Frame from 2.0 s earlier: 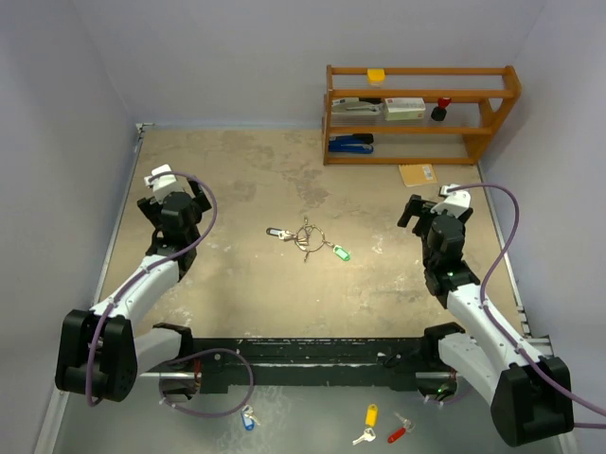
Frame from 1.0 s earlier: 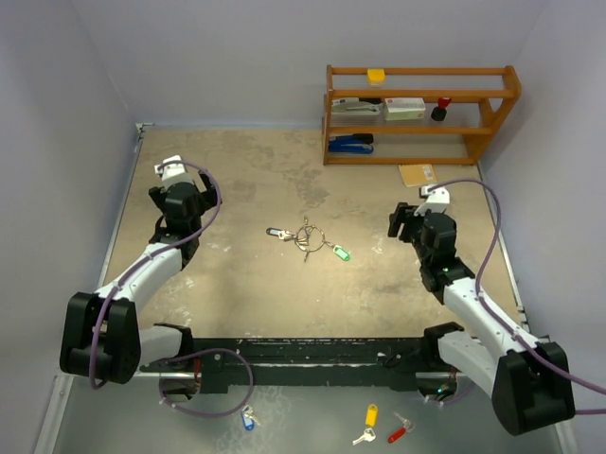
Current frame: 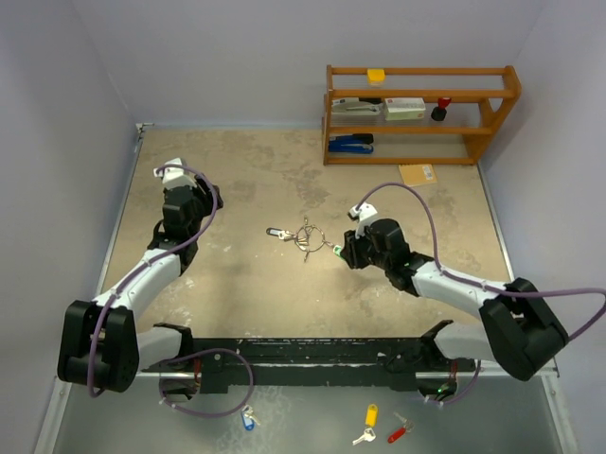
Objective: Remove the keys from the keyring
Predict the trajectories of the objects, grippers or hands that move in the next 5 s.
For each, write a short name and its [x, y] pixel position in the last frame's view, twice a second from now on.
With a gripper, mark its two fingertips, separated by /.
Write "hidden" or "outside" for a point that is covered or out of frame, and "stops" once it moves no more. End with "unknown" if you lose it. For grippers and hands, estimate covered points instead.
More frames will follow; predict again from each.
large metal keyring with clips: [310, 238] [310, 238] [310, 238] [310, 238] [310, 238] [321, 227] [321, 212] [320, 203] [317, 205] [321, 201] [319, 205]
key with black tag: [279, 233] [279, 233] [279, 233] [279, 233] [279, 233] [301, 229] [310, 230] [323, 228] [320, 229] [332, 219] [320, 229]
robot's left gripper: [199, 193]/[216, 188] [201, 194]/[217, 189] [202, 194]/[218, 189] [202, 194]/[217, 189] [202, 194]/[217, 189] [206, 191]/[216, 188] [234, 164]/[242, 163] [282, 159]/[290, 165] [302, 176]/[302, 185] [305, 181]/[305, 188] [312, 174]/[317, 185]
robot's right gripper: [341, 252]/[348, 248] [335, 249]/[342, 245] [331, 245]/[339, 241] [334, 245]/[336, 243] [336, 243]/[337, 243] [329, 209]/[330, 209] [325, 188]/[325, 188] [325, 180]/[325, 180] stops

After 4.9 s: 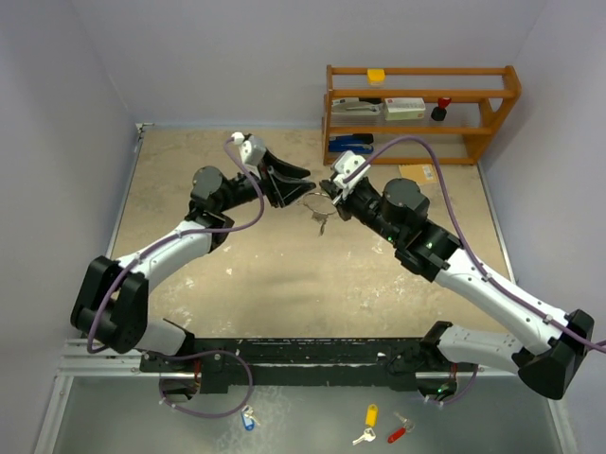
key with black tag: [322, 227] [314, 238] [317, 232] [325, 231] [320, 235] [317, 236] [326, 244] [323, 241] [321, 240] [321, 243] [315, 238]
robot's left gripper: [310, 172]/[315, 183] [312, 183]/[317, 194] [307, 175]/[313, 188] [311, 174]/[315, 189] [314, 183]/[316, 197] [318, 189]/[317, 202] [320, 197]/[319, 207] [319, 198]/[318, 207] [320, 195]/[319, 201] stops

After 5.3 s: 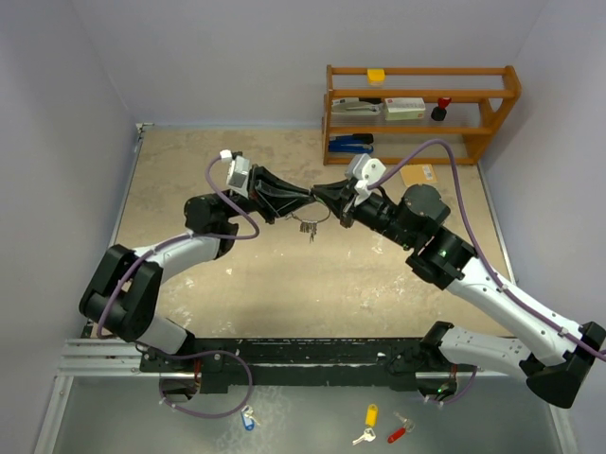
large metal keyring with clips: [311, 210] [306, 201] [303, 197] [299, 192] [291, 184] [279, 171] [274, 165] stops
key with green tag: hidden [317, 196] [312, 193] [308, 190] [300, 180] [289, 162] [281, 154] [277, 156] [278, 154] stops
key with black tag: [312, 236] [306, 232] [306, 228] [302, 217] [299, 210] [294, 203] [290, 199] [288, 202] [283, 203] [278, 203] [275, 203]
robot's left gripper: [315, 194]/[315, 196] [314, 183]/[314, 185] [311, 179]/[311, 181] [307, 174]/[308, 176] [299, 169]/[300, 171] [277, 144]/[279, 145] stops
robot's right gripper: [313, 185]/[313, 185] [312, 184]/[312, 183] [310, 184]/[310, 183] [303, 183]/[303, 183] [298, 180]/[299, 180] [298, 208]/[298, 208] [296, 201]/[307, 186] [286, 179]/[301, 160] [277, 162]/[293, 138] [274, 159]/[286, 141] [278, 151]/[279, 150]

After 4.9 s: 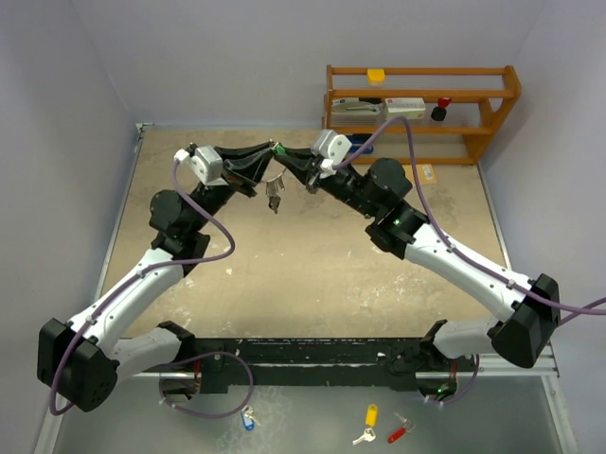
large metal keyring with clips: [272, 166] [273, 165] [274, 165] [264, 158] [244, 146] [234, 153] [242, 163] [250, 167] [253, 169] [260, 169] [258, 169]
key with green tag: [280, 150] [284, 152] [285, 156] [290, 169] [303, 186] hidden [330, 246] stops
key with black tag: [274, 203] [286, 203] [284, 198] [285, 191] [271, 176] [242, 187] [249, 192] [260, 194] [254, 202] [279, 192] [259, 200]
robot's left gripper: [275, 143]/[276, 144] [275, 141]/[276, 143] [276, 143]/[277, 144] [274, 145]/[276, 146] [229, 116]/[231, 117] [227, 128]/[229, 129] [242, 142]/[244, 143] [246, 144]/[248, 145] [251, 146]/[253, 147] stops
robot's right gripper: [278, 151]/[279, 150] [286, 150]/[286, 150] [285, 159]/[285, 159] [288, 162]/[288, 161] [299, 192]/[300, 192] [327, 197]/[327, 197] [333, 234]/[333, 234] [326, 235]/[342, 226] [293, 217]/[308, 201] [272, 204]/[283, 185] [259, 203]/[269, 182]

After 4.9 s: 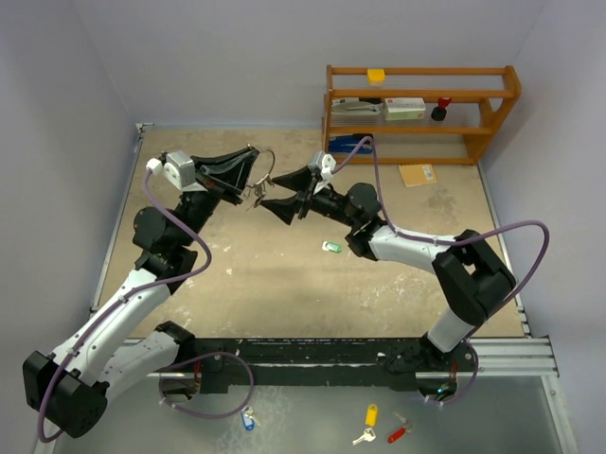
large metal keyring with clips: [259, 169] [258, 170] [258, 170] [258, 169] [294, 191] [309, 199] [298, 193] [296, 192] [301, 192] [306, 196] [306, 196]
key with black tag: [259, 200] [262, 200] [269, 198] [265, 195] [291, 189] [306, 187] hidden hidden hidden hidden [311, 183]
robot's left gripper: [254, 147]/[256, 148] [254, 147]/[256, 148] [255, 147]/[256, 148] [255, 147]/[256, 148] [227, 136]/[239, 138] [244, 148]/[253, 149] [272, 158]/[274, 159] [291, 178]/[297, 185] [304, 192]/[307, 201] [306, 190]/[309, 200] [309, 190]/[311, 197]
robot's right gripper: [261, 201]/[271, 180] [257, 209]/[266, 187] [255, 209]/[264, 188] [259, 195]/[259, 195] [283, 190]/[283, 189] [304, 182]/[305, 182] [308, 182]/[308, 182] [313, 175]/[313, 174] [313, 175]/[313, 175] [311, 178]/[311, 178] [309, 180]/[309, 179]

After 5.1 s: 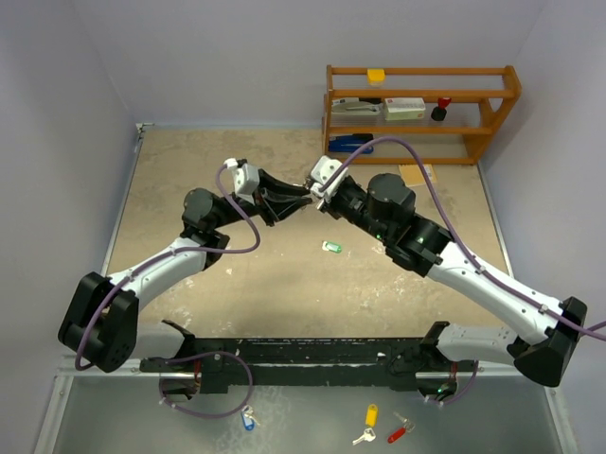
robot's left gripper: [310, 191]/[311, 198] [310, 190]/[311, 197] [311, 188]/[312, 196] [300, 200]/[302, 208] [289, 193]/[292, 202] [289, 181]/[294, 192] [302, 177]/[307, 197] [307, 180]/[310, 199] [308, 182]/[312, 200] [309, 185]/[311, 195] [310, 191]/[311, 194]

